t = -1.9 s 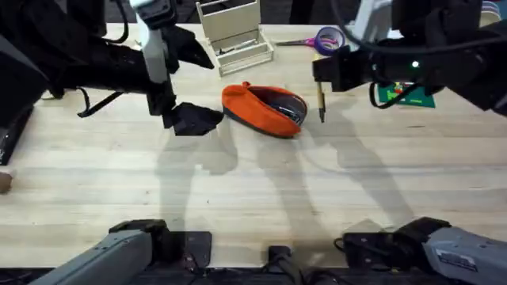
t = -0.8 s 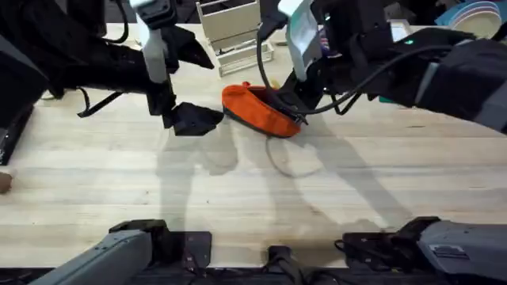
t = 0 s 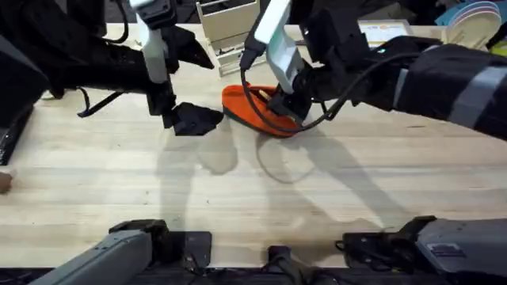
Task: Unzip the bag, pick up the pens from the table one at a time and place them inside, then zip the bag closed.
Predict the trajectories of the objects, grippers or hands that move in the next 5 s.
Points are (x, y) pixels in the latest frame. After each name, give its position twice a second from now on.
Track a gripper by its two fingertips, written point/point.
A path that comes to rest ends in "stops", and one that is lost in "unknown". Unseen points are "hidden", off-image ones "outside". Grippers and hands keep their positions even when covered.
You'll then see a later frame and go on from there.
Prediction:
robot's left gripper: (214, 67)/(225, 111) (214, 67)/(225, 111) (214, 67)/(225, 111) (214, 67)/(225, 111) (214, 67)/(225, 111) (211, 74)/(221, 112) (210, 79)/(217, 114) (217, 92)/(220, 123) (205, 85)/(211, 115) (199, 82)/(207, 112) (199, 82)/(207, 112)
robot's right gripper: (269, 99)/(269, 99) (260, 94)/(260, 94) (259, 96)/(259, 96) (252, 112)/(266, 81) (252, 107)/(268, 76) (258, 108)/(280, 79) (258, 97)/(287, 73) (258, 83)/(292, 69) (256, 79)/(291, 68) (235, 47)/(275, 40) (225, 55)/(262, 51)

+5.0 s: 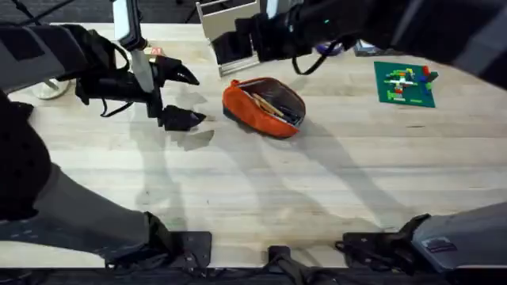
robot's right gripper: (225, 55)/(262, 51) (220, 68)/(253, 65) (221, 81)/(252, 79) (229, 80)/(244, 80) (233, 80)/(234, 80) (233, 77)/(233, 77) (232, 67)/(232, 67) (227, 64)/(227, 64) (227, 60)/(227, 60) (221, 59)/(230, 57) (201, 73)/(246, 68)

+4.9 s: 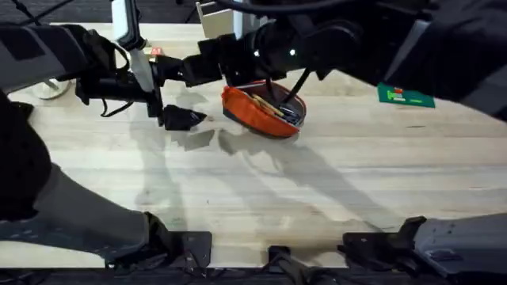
robot's right gripper: (200, 72)/(244, 65) (212, 72)/(258, 76) (215, 68)/(261, 75) (224, 72)/(269, 82) (214, 63)/(259, 78) (205, 66)/(248, 80) (204, 73)/(244, 87) (203, 83)/(241, 96) (203, 83)/(235, 95) (220, 85)/(238, 94) (227, 89)/(233, 92)

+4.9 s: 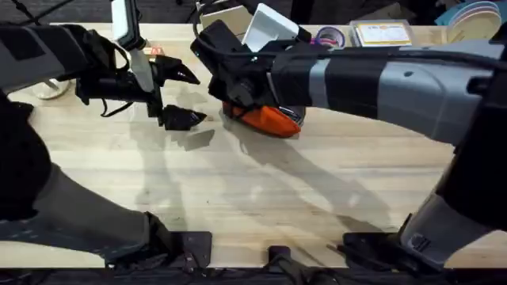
robot's left gripper: (199, 81)/(207, 111) (199, 81)/(207, 111) (199, 81)/(207, 111) (199, 81)/(207, 111) (199, 81)/(207, 111) (201, 77)/(208, 108) (220, 72)/(225, 105) (230, 82)/(234, 113) (234, 95)/(234, 97) stops
robot's right gripper: (226, 88)/(234, 92) (230, 90)/(231, 91) (230, 88)/(230, 88) (227, 79)/(227, 79) (227, 79)/(227, 79) (230, 82)/(230, 82) (228, 85)/(228, 85) (228, 86)/(228, 86) (229, 88)/(229, 88) (265, 89)/(265, 89) (306, 95)/(306, 95)

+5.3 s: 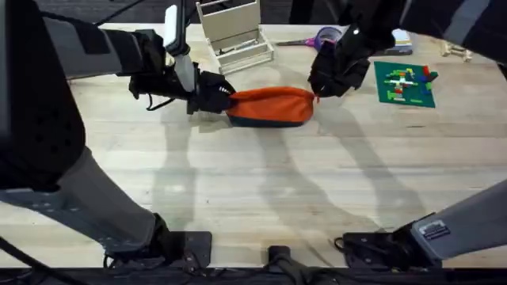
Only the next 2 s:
robot's left gripper: (239, 98)/(239, 98) (240, 99)/(240, 99) (237, 98)/(237, 98) (236, 92)/(237, 104) (235, 85)/(237, 115)
robot's right gripper: (322, 91)/(322, 91) (326, 103)/(326, 103) (329, 87)/(360, 100) (336, 74)/(377, 85) (355, 77)/(403, 86)

